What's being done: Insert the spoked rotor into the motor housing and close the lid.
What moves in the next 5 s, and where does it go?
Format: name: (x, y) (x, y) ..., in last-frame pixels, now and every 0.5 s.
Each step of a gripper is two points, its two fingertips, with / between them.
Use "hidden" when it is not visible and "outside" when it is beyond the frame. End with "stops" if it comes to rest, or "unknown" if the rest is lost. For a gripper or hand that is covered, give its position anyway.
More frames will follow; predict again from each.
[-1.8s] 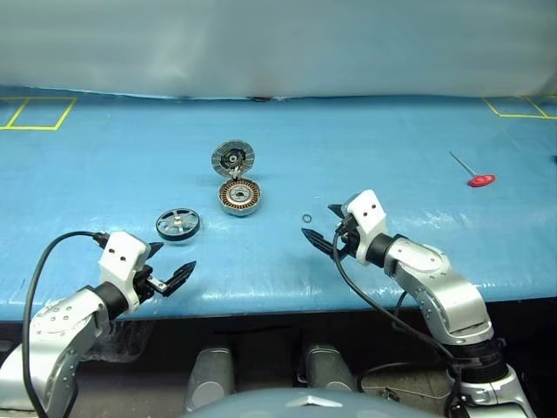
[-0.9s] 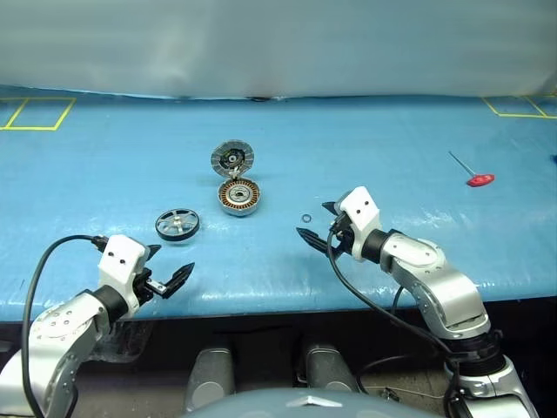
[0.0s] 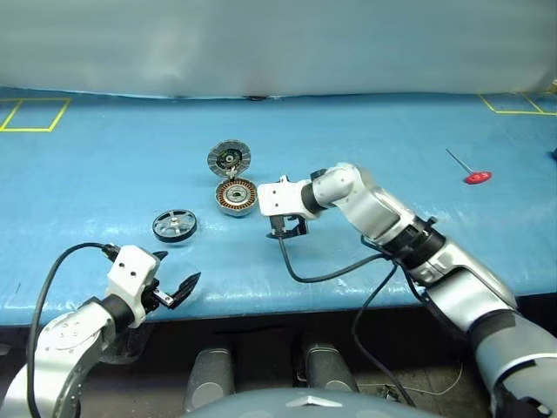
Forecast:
motor housing with copper coils: (236, 197) (236, 197) (235, 197) (234, 198) (233, 199) (234, 202) (235, 207) (238, 225) (238, 238) (234, 242) (233, 243)
round motor lid: (229, 159) (229, 159) (227, 159) (226, 159) (225, 160) (225, 162) (225, 167) (232, 184) (232, 197) (222, 203) (218, 205)
left gripper: (168, 253)/(201, 273) (171, 254)/(205, 277) (176, 256)/(209, 279) (180, 259)/(214, 282) (185, 260)/(218, 282) (186, 258)/(219, 281) (186, 256)/(220, 279) (188, 255)/(221, 278) (191, 255)/(224, 278) stops
right gripper: (266, 235)/(280, 185) (241, 225)/(250, 181) (239, 223)/(247, 180) (236, 222)/(243, 180) (235, 222)/(242, 181) (235, 222)/(241, 185) (236, 226)/(242, 191) (241, 243)/(247, 208) (243, 258)/(248, 221) (241, 268)/(245, 223) (239, 276)/(247, 222)

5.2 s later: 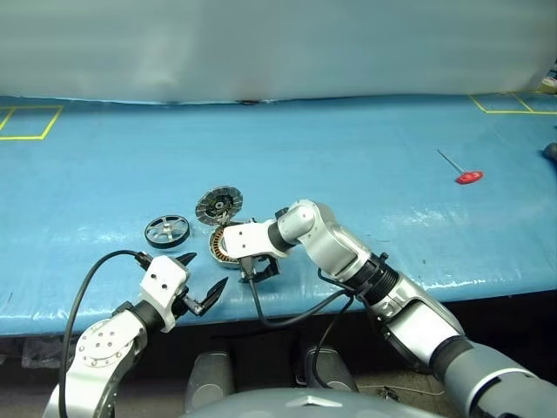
small black washer: hidden hidden (297, 219) (297, 219) (295, 220) (292, 222) (244, 211) (230, 236) stops
left gripper: (197, 253)/(228, 277) (198, 256)/(228, 280) (200, 254)/(231, 280) (202, 252)/(232, 278) (204, 254)/(236, 278) (207, 258)/(239, 280) (202, 259)/(234, 281) stops
right gripper: (239, 278)/(248, 221) (247, 259)/(238, 213) (273, 230)/(286, 215) (282, 219)/(300, 217) (285, 221)/(296, 219) (287, 224)/(293, 220) (240, 210)/(249, 204) (227, 236)/(232, 233) (224, 242)/(230, 238) stops

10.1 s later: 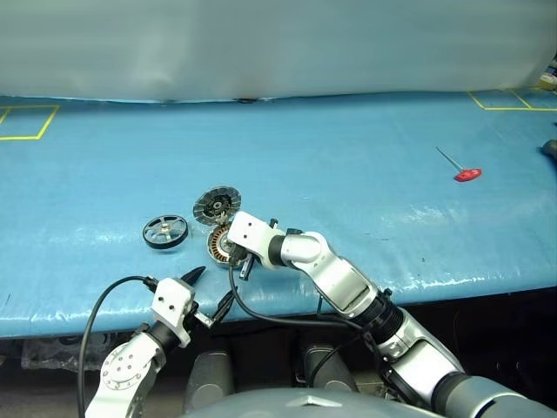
left gripper: (205, 266)/(236, 289) (187, 252)/(218, 277) (165, 234)/(195, 262) (143, 202)/(169, 228) (143, 211)/(161, 231) (147, 206)/(164, 224) (161, 205)/(174, 220) (163, 218)/(173, 229) (166, 220)/(176, 230) (165, 222)/(174, 231) (162, 224)/(170, 233)
right gripper: (229, 246)/(231, 244) (232, 242)/(234, 239) (235, 237)/(237, 234) (228, 242)/(230, 238) (232, 241)/(233, 237) (239, 246)/(241, 242) stops

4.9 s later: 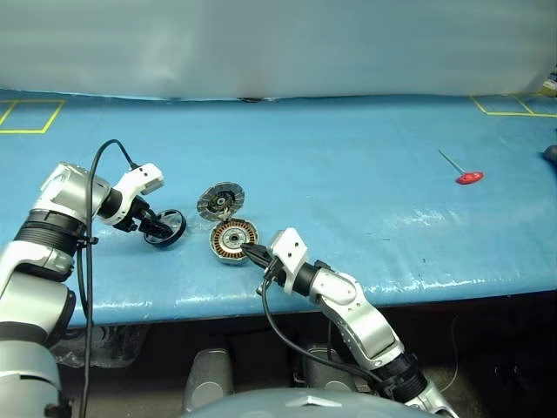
spoked rotor: (164, 228) (156, 230) (148, 232) (166, 237) (203, 238) (223, 237) (225, 236) (227, 235) (226, 235) stops
left gripper: (164, 224)/(172, 233) (155, 226)/(163, 235) (146, 228)/(153, 237) (161, 229)/(170, 242) (194, 232)/(206, 246) (213, 231)/(227, 246) (218, 229)/(229, 243) (223, 227)/(232, 239) (223, 227)/(231, 240) (222, 228)/(230, 241) (222, 230)/(230, 244)
right gripper: (240, 247)/(242, 244) (243, 245)/(244, 241) (245, 242)/(247, 239) (253, 240)/(255, 237) (265, 248)/(267, 245) (271, 256)/(273, 253) (268, 256)/(269, 253) (264, 257)/(266, 254) stops

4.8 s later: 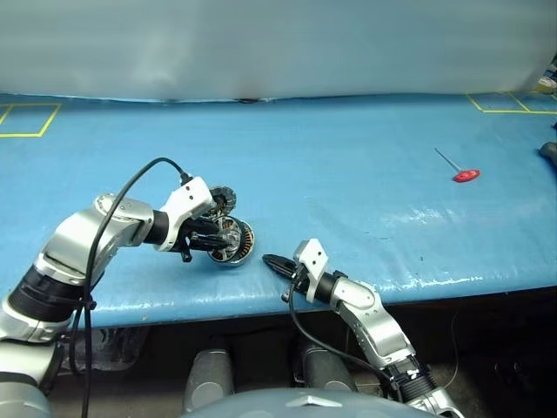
left gripper: (223, 230)/(231, 244) (222, 231)/(230, 245) (218, 223)/(233, 254) (212, 234)/(233, 265) (208, 250)/(228, 267) (206, 258)/(210, 259) (198, 260)/(202, 262) (186, 238)/(189, 240) (174, 215)/(177, 218) (171, 194)/(174, 197) (199, 186)/(201, 190)
right gripper: (262, 258)/(264, 255) (263, 258)/(265, 254) (263, 258)/(265, 254) (266, 244)/(267, 240) (265, 225)/(267, 221) (230, 220)/(232, 218) (224, 239)/(226, 235) (240, 243)/(243, 240) (257, 248)/(260, 245) (271, 252)/(274, 249) (271, 253)/(274, 251)

